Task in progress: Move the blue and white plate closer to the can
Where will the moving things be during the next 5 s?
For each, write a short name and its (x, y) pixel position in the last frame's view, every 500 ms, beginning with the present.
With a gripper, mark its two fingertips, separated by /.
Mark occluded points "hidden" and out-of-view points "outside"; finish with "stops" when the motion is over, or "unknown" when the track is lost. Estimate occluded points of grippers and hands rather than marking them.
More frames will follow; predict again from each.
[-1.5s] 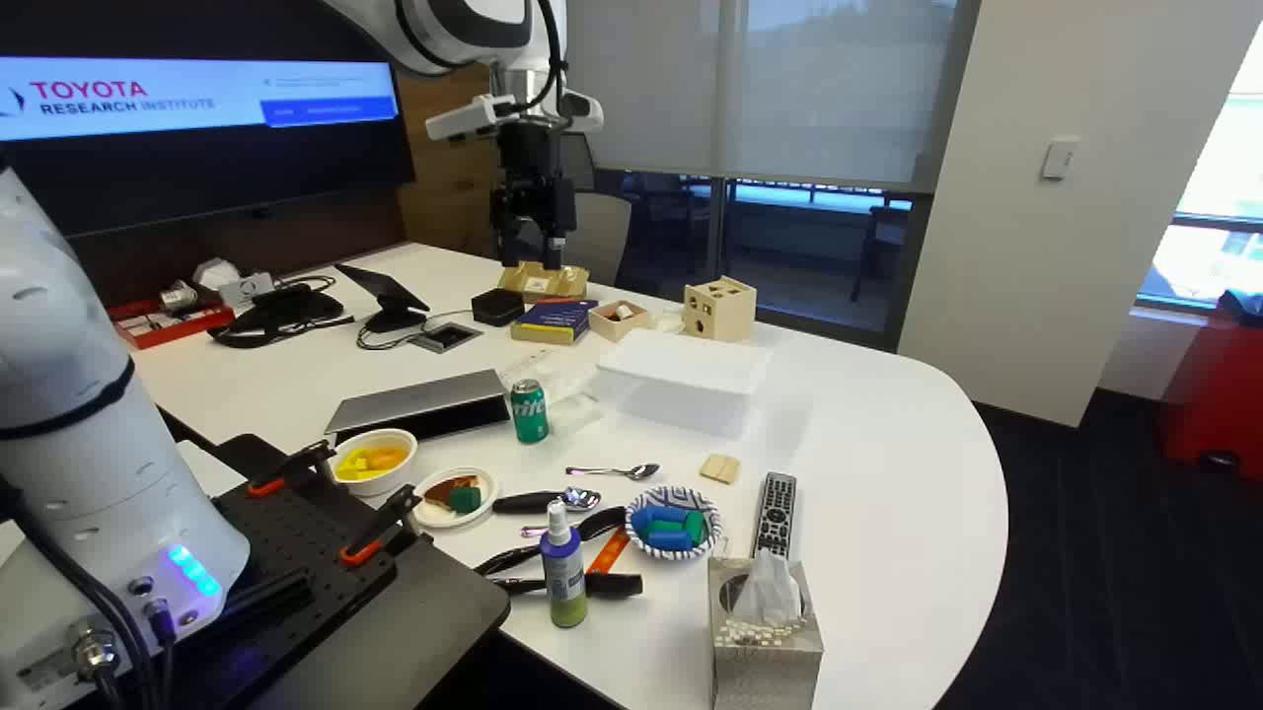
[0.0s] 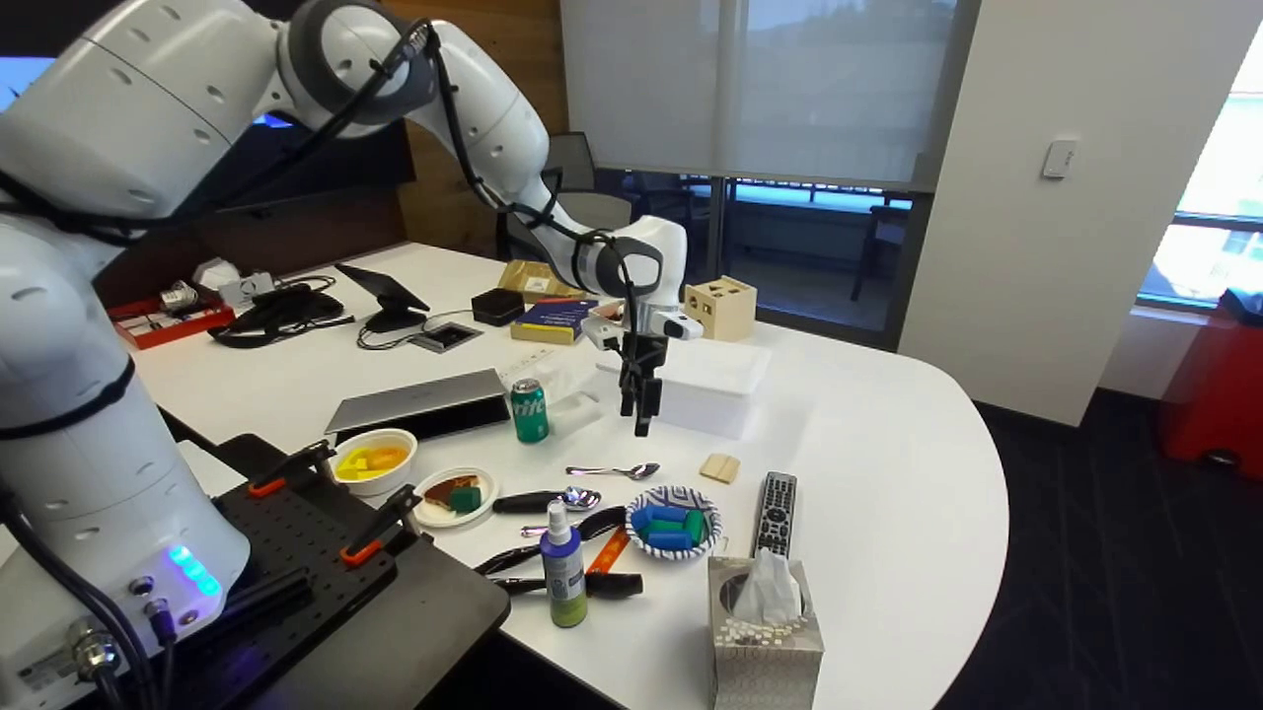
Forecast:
blue and white plate with blocks: (673, 523) (673, 523) (671, 523) (666, 523) (661, 523) (666, 499) (661, 483) (653, 470) (644, 457) (620, 454) (597, 448)
metal spoon: (616, 471) (616, 471) (616, 471) (616, 471) (616, 471) (614, 471) (610, 469) (605, 467) (601, 464) (593, 460) (578, 454)
gripper: (642, 435)/(628, 416) (653, 459)/(646, 442) (656, 479)/(655, 464) (658, 496)/(658, 487) (660, 495)/(660, 493) (664, 469)/(664, 468) (658, 457)/(657, 456) (649, 445)/(648, 444) (633, 437)/(631, 436) (611, 436)/(609, 435) (594, 432)/(593, 430)

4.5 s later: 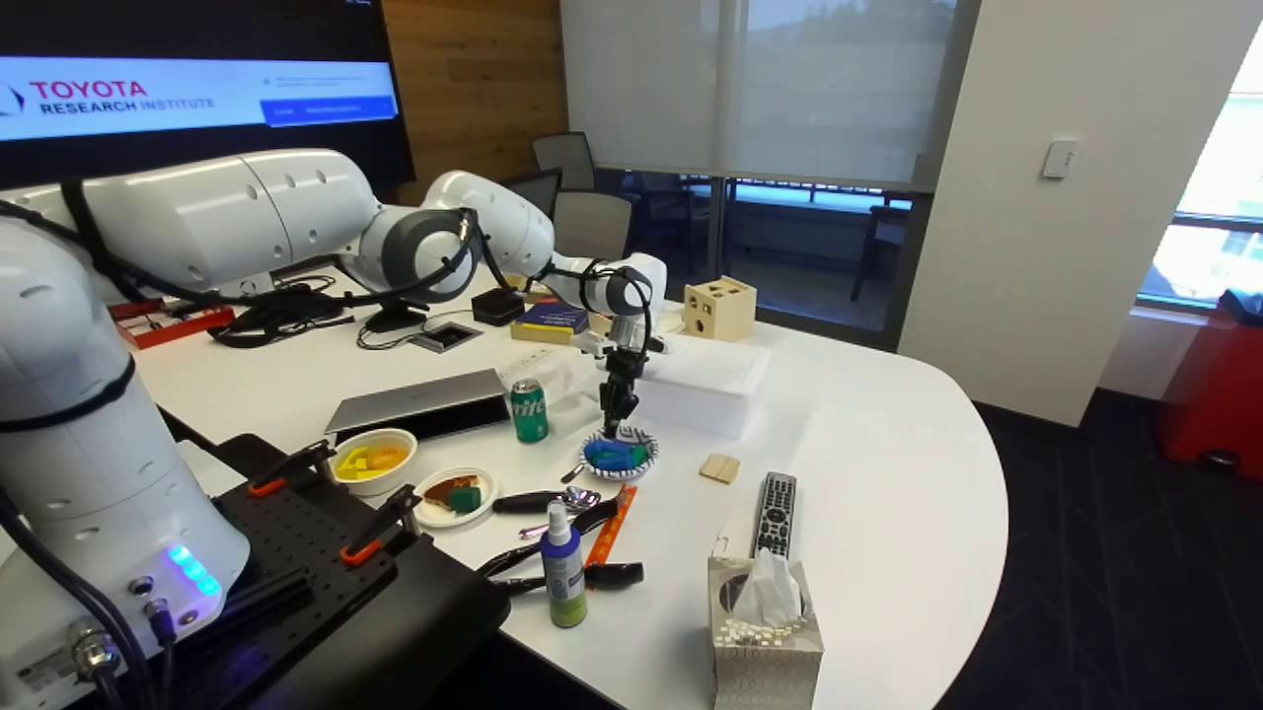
blue and white plate with blocks: (618, 454) (595, 448) (583, 450) (571, 452) (572, 456) (579, 456) (586, 456) (593, 455) stops
metal spoon: (592, 460) (577, 454) (573, 452) (569, 450) stops
gripper: (610, 436)/(608, 435) (593, 431)/(591, 430) (581, 432)/(580, 430) (584, 436)/(584, 434) (591, 448)/(590, 446) (597, 453)/(597, 452) (602, 455)/(602, 453) (607, 460)/(609, 451) (611, 470)/(616, 448) (617, 471)/(621, 447) (620, 468)/(625, 442)

